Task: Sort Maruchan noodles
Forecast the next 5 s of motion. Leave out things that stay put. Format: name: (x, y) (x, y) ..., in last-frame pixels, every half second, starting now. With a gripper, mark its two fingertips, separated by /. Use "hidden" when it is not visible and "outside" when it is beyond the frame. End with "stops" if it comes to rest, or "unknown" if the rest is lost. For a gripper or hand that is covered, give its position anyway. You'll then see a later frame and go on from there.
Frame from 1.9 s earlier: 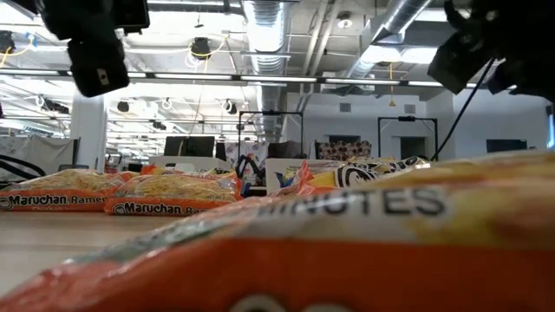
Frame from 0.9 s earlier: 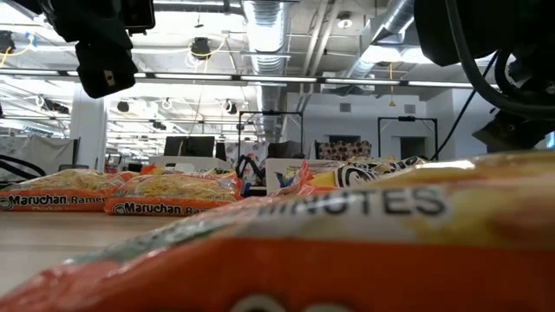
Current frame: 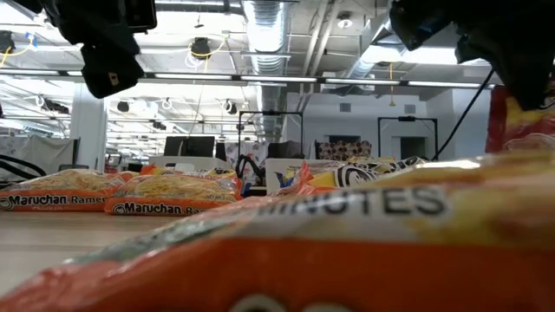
dark red roast beef ramen packet: (545, 134) (507, 121) (467, 98) (381, 75) (334, 66) (330, 71) (342, 58) (344, 55) (341, 52) (310, 67) (261, 94)
robot's left gripper: (143, 73)/(140, 55) (168, 71)/(164, 51) (200, 49)/(195, 20) (207, 42)/(200, 12) (256, 55)/(257, 30) (298, 65)/(300, 39) (318, 65)/(320, 39) (322, 55)/(322, 44) (319, 48)/(319, 48) (297, 69)/(297, 68) (249, 89)/(249, 89)
robot's right gripper: (535, 110)/(535, 110) (488, 96)/(488, 96) (438, 64)/(438, 64) (359, 27)/(359, 27) (329, 34)/(329, 34) (323, 39)/(323, 39) (316, 38)/(316, 38) (313, 37)/(313, 37) (311, 34)/(312, 38) (319, 23)/(322, 35) (336, 18)/(337, 24)

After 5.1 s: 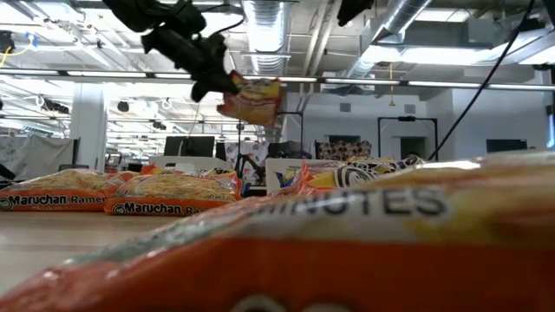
dark red roast beef ramen packet: (251, 100) (209, 118) (201, 146) (206, 150) (205, 153) (205, 153) (204, 153) (205, 153) (210, 159) (203, 163) (201, 164)
robot's left gripper: (238, 93)/(238, 93) (198, 110)/(198, 110) (193, 141)/(193, 141) (199, 148)/(199, 148) (196, 151)/(202, 145) (195, 146)/(202, 139) (165, 154)/(173, 150) (168, 157)/(175, 155) (180, 172)/(188, 169) (175, 171)/(180, 170) (181, 140)/(185, 139)
robot's right gripper: (338, 20)/(340, 27) (347, 32)/(349, 36) (340, 32)/(343, 36) stops

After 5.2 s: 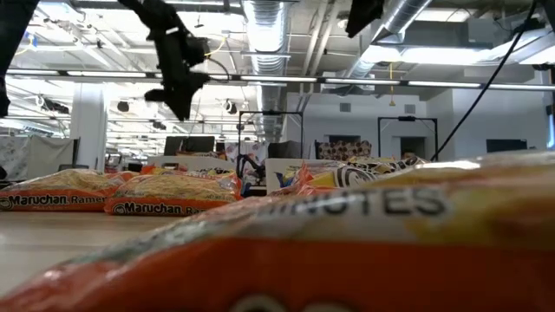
orange chicken ramen packet: (173, 195) (173, 195) (173, 195) (173, 195) (173, 195) (173, 195) (178, 194) (187, 186) (186, 170) (187, 156) (202, 143)
robot's left gripper: (183, 119)/(187, 118) (173, 91)/(176, 88) (164, 83)/(167, 78) (137, 97)/(139, 90) (187, 128)/(191, 113) (184, 172)/(188, 159) (160, 216)/(163, 207) (169, 217)/(170, 217) (187, 166)/(187, 166) (191, 129)/(191, 129) (209, 109)/(209, 109)
robot's right gripper: (347, 33)/(350, 38) (350, 30)/(351, 41) (373, 53)/(374, 70) (355, 12)/(358, 38) outside/(373, 11) outside/(368, 1) outside/(366, 4) outside/(363, 6) outside/(347, 18) (317, 17)/(323, 37) (292, 34)/(297, 55)

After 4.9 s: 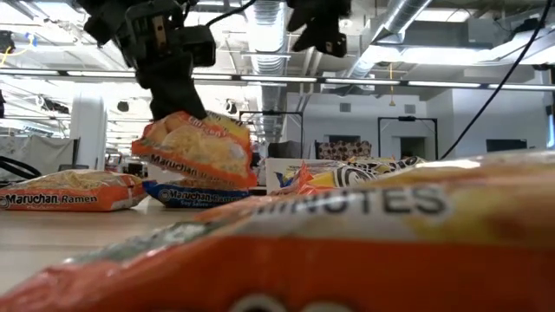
orange chicken ramen packet: (197, 150) (224, 114) (243, 88) (253, 73) (256, 64) (254, 60) (255, 61) (287, 77) (343, 101) (370, 140) (374, 154)
robot's left gripper: (204, 116)/(204, 116) (229, 86)/(229, 86) (245, 62)/(245, 62) (255, 47)/(255, 47) (261, 39)/(261, 39) (261, 43)/(261, 43) (260, 46)/(262, 40) (260, 41)/(264, 32) (257, 41)/(261, 32) (253, 45)/(258, 37) (248, 54)/(252, 47)
robot's right gripper: (292, 32)/(297, 52) (287, 42)/(290, 63) (290, 58)/(292, 74) (284, 58)/(286, 75) (273, 47)/(274, 66) (269, 51)/(269, 51) (269, 53)/(270, 54) (299, 63)/(299, 63) (349, 78)/(349, 78) (382, 131)/(382, 131) (371, 160)/(372, 160)

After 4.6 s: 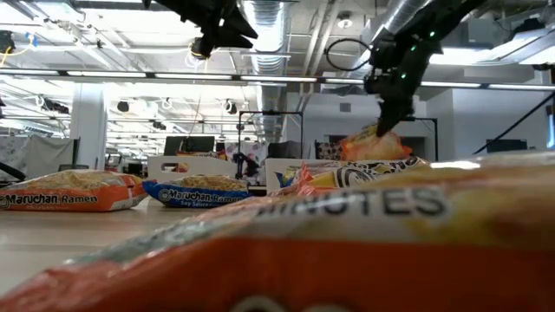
orange chicken ramen packet: (375, 148) (374, 155) (373, 162) stops
robot's left gripper: (253, 46)/(257, 38) (248, 54)/(252, 47) (248, 54)/(252, 47) (240, 43)/(244, 36) (219, 27)/(224, 21) (211, 41)/(214, 33) (205, 47)/(208, 39) stops
robot's right gripper: (376, 135)/(376, 135) (375, 163)/(376, 163) (380, 162)/(383, 163) (393, 131)/(399, 135) (423, 93)/(434, 103) (484, 85)/(499, 93) outside (544, 165)/(541, 162) (529, 196)/(533, 192) (538, 213)/(538, 212) (471, 158)/(471, 158)

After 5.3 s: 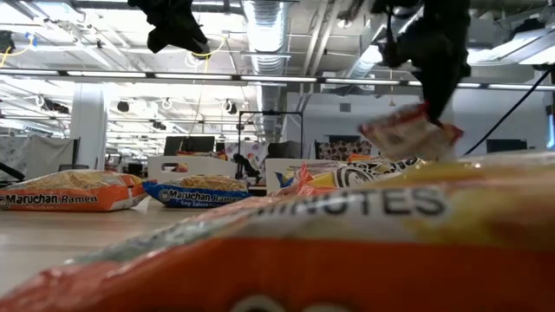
dark red and white ramen packet: (411, 136) (371, 84) (335, 54) (318, 36) (310, 39) (303, 42) (307, 31) (310, 24) (305, 21) (303, 12) (303, 8)
robot's left gripper: (202, 51)/(205, 43) (201, 48)/(207, 36) (227, 64)/(238, 47) (266, 47)/(272, 29) (272, 46)/(279, 29) (277, 38)/(283, 21) (277, 39)/(282, 21) (274, 47)/(280, 29) (275, 46)/(281, 28) (282, 29)/(285, 10) (284, 17)/(286, 5)
robot's right gripper: (433, 121)/(433, 121) (385, 69)/(385, 69) (357, 46)/(357, 46) (342, 30)/(342, 30) (334, 26)/(334, 26) (324, 35)/(324, 35) (326, 23)/(326, 23) (328, 22)/(328, 22) (322, 17)/(322, 17) (317, 11)/(318, 11) (313, 5)/(313, 5)

